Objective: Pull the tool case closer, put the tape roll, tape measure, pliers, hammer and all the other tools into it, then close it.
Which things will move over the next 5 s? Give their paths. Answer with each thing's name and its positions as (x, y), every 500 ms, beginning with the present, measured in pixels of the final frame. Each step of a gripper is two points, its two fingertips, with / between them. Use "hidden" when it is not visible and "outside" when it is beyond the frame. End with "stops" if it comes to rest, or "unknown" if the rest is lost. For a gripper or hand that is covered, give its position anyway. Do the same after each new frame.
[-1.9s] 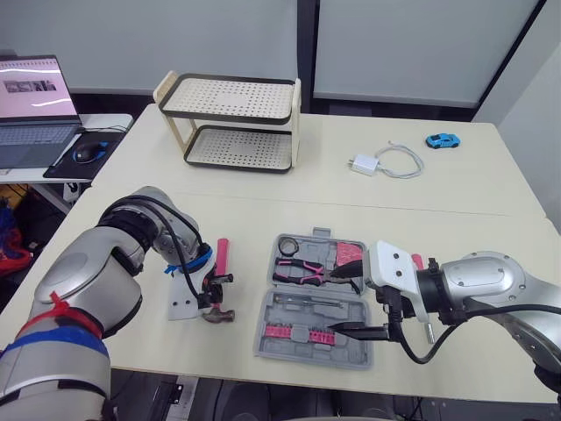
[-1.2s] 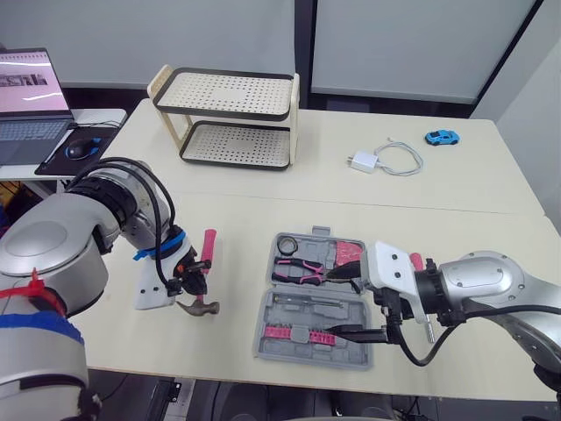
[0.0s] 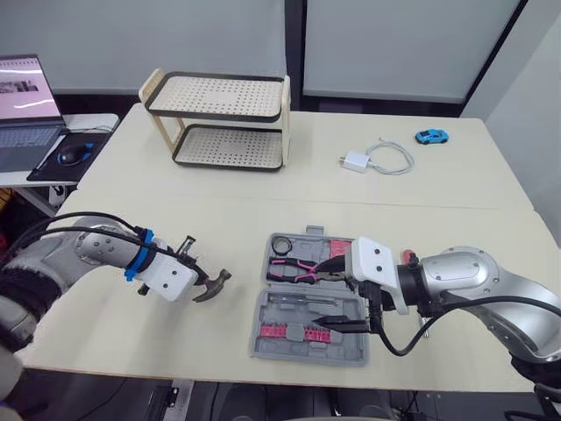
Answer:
pink-handled hammer: (184, 269) (178, 275) (189, 283) (193, 284) (195, 285) (195, 285) (195, 285) (193, 290) stops
left gripper: (202, 283)/(208, 277) (201, 261)/(203, 268) (206, 259)/(212, 264) (203, 263)/(213, 267) (194, 261)/(218, 268) (188, 260)/(226, 273) (197, 264)/(221, 271) (205, 269)/(214, 273) (208, 263)/(213, 267) (194, 267)/(208, 276) (180, 275)/(209, 290)
right gripper: (313, 269)/(311, 321) (313, 268)/(311, 320) (309, 265)/(308, 315) (307, 260)/(303, 309) (307, 256)/(301, 303) (309, 254)/(302, 300) (309, 253)/(302, 299) (311, 249)/(304, 296) (330, 255)/(325, 305) (334, 259)/(332, 312) (317, 257)/(315, 309)

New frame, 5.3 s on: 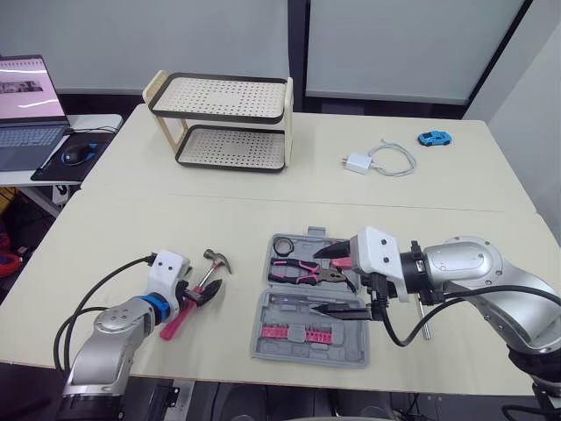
pink-handled hammer: (195, 293) (195, 293) (190, 294) (234, 295) (301, 313) (309, 318) stops
left gripper: (191, 267)/(222, 279) (203, 268)/(220, 274) (206, 270)/(212, 274) (264, 280)/(266, 286) (337, 311)/(337, 318) (338, 317)/(338, 323) (345, 318)/(345, 324) (345, 304)/(344, 327) (330, 299)/(327, 322) (321, 315)/(320, 320) (314, 323)/(314, 328)
right gripper: (313, 256)/(310, 308) (313, 255)/(311, 307) (317, 252)/(314, 303) (357, 262)/(352, 315) (392, 285)/(391, 338) (395, 289)/(394, 340) (396, 288)/(394, 339) (394, 290)/(392, 342) (393, 285)/(388, 335) stops

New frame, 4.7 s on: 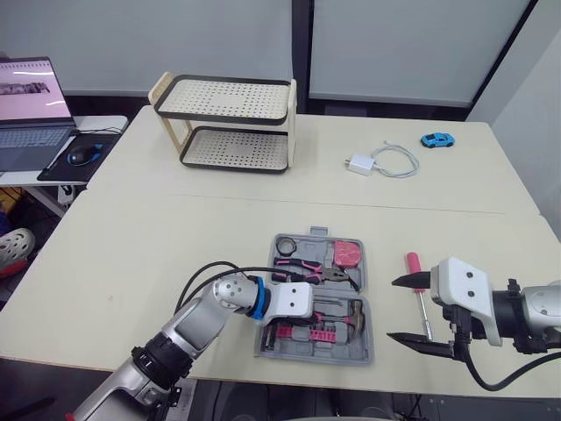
pink-handled screwdriver: (418, 293) (418, 293) (418, 293) (418, 293) (418, 293) (418, 293) (418, 293) (420, 287) (422, 277) (412, 279) (352, 330)
left gripper: (319, 317)/(318, 321) (311, 327)/(311, 332) (238, 310)/(245, 325) (182, 293)/(201, 321) (170, 293)/(193, 322) (198, 279)/(210, 319) (248, 265)/(244, 320) (266, 264)/(257, 322) (264, 267)/(256, 323) (257, 275)/(248, 332) (232, 310)/(215, 369)
right gripper: (391, 283)/(387, 333) (391, 282)/(386, 332) (459, 279)/(435, 313) (505, 300)/(469, 324) (494, 316)/(462, 342) (468, 300)/(436, 324) (440, 285)/(409, 294) (429, 278)/(405, 280) (429, 270)/(413, 275) (416, 274)/(409, 280) (354, 325)/(352, 332)

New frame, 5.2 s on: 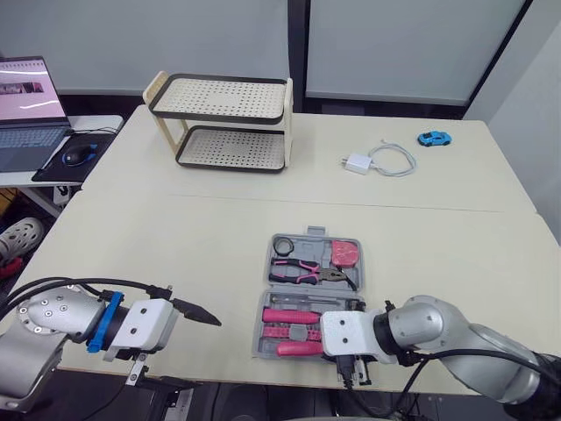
pink-handled screwdriver: (328, 350) (314, 349) (309, 349) (309, 349) (309, 349) (309, 349) (309, 349) (309, 349) (309, 349) (309, 349) (310, 355)
left gripper: (222, 325)/(202, 384) (223, 326)/(204, 387) (224, 322)/(205, 383) (225, 318)/(209, 378) (227, 317)/(211, 376) (217, 308)/(208, 359) (189, 285)/(196, 314) (213, 290)/(215, 298) (255, 283)/(255, 287) (269, 284)/(269, 288) (272, 289)/(272, 293)
right gripper: (330, 346)/(330, 353) (310, 345)/(310, 352) (302, 345)/(302, 352) (292, 343)/(291, 351) (295, 343)/(295, 348) (327, 335)/(327, 339) (404, 309)/(404, 313) (402, 297)/(402, 300) (374, 295)/(374, 299) (360, 292)/(360, 296) (357, 296)/(357, 299)

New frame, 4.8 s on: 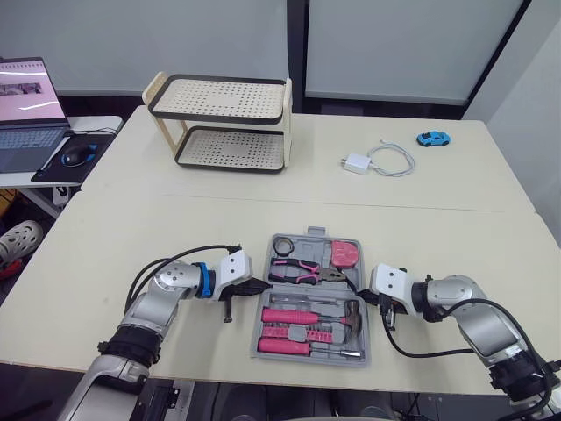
pink-handled hammer: (314, 318) (315, 331) (313, 337) stops
pink-handled screwdriver: (309, 349) (311, 364) (310, 371) (307, 375) stops
grey tool case: (314, 299) (315, 311) (314, 317) (312, 320) stops
black tape roll: (284, 246) (282, 256) (280, 260) stops
pink tape measure: (345, 254) (345, 262) (344, 267) stops
pink and black pliers: (308, 273) (307, 282) (305, 287) (304, 290) stops
left gripper: (272, 284)/(272, 288) (272, 297)/(272, 300) (271, 303)/(270, 306) (269, 306)/(268, 309) (267, 309)/(266, 313) (263, 337)/(263, 343) (270, 350)/(269, 356) (284, 353)/(283, 358) (298, 355)/(297, 360) stops
right gripper: (357, 292)/(357, 296) (358, 302)/(358, 305) (357, 307)/(357, 311) (356, 311)/(356, 315) (358, 310)/(358, 314) (376, 309)/(376, 313) (380, 296)/(376, 301) (374, 276)/(362, 282) (367, 255)/(348, 263) (352, 267)/(339, 264) (344, 271)/(332, 263)

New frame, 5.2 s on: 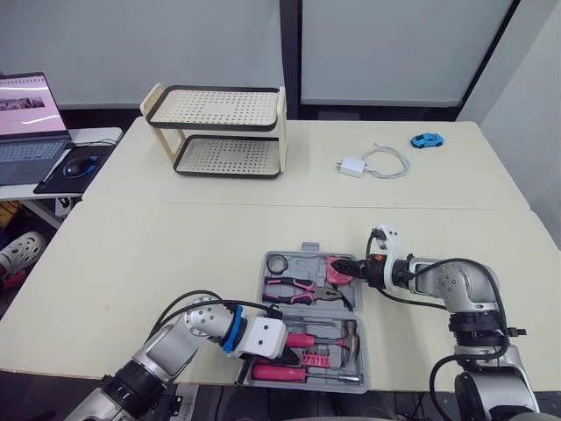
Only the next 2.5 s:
grey tool case: (310, 320) (305, 318) (306, 324) (307, 331) (308, 346) (308, 349)
black tape roll: (280, 262) (270, 260) (267, 274) (264, 289) hidden hidden
pink tape measure: (339, 270) (336, 265) (342, 280) (348, 294) hidden hidden
left gripper: (300, 358)/(299, 363) (297, 359)/(296, 364) (264, 353)/(263, 358) (230, 347)/(230, 352) (211, 339)/(211, 344) (222, 329)/(222, 332)
right gripper: (342, 271)/(330, 263) (333, 266)/(319, 260) (335, 270)/(325, 286) (336, 275)/(331, 312) (370, 310)/(374, 365) (391, 324)/(394, 352)

